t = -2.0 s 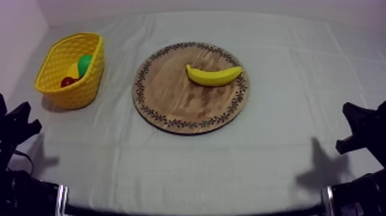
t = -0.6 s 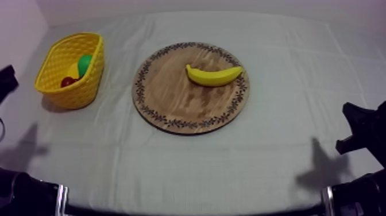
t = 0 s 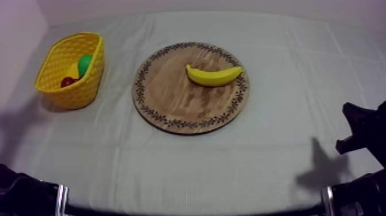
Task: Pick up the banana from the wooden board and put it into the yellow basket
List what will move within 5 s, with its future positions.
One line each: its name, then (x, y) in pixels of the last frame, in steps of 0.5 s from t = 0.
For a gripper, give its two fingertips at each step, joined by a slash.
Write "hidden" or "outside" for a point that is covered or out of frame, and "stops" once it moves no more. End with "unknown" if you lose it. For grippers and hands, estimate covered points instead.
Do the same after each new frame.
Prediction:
robot's left gripper: outside outside outside outside outside (204, 11)/(208, 16) (183, 2)/(204, 39) (188, 15)/(206, 52) (192, 43)/(205, 76) (198, 49)/(209, 79) (200, 58)/(211, 86)

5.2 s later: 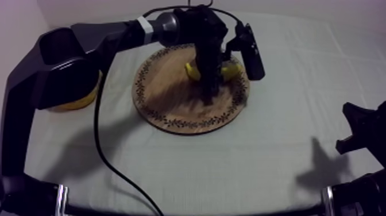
yellow banana: (213, 74) (204, 61) (184, 38) (138, 21) (81, 18) (55, 7) (53, 25) (56, 45) (56, 53) (63, 62) (72, 70)
robot's left gripper: (202, 59)/(210, 83) (202, 60)/(206, 71) (184, 34)/(189, 45) (134, 20)/(141, 31) (72, 8)/(83, 15) outside (50, 21)/(62, 20) (53, 47)/(65, 47) (53, 51)/(64, 50) (42, 53)/(71, 52) (42, 46)/(66, 44)

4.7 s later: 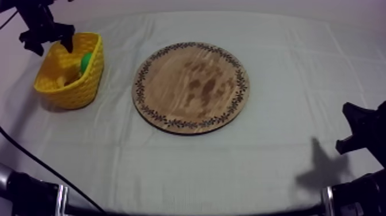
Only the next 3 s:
dark red toy fruit: (67, 86) (60, 91) stops
robot's left gripper: (40, 52)/(72, 51) (47, 36)/(58, 34) (41, 19)/(43, 18) (13, 38)/(13, 38) (22, 92)/(22, 92) (32, 107)/(32, 107) (33, 107)/(33, 107)

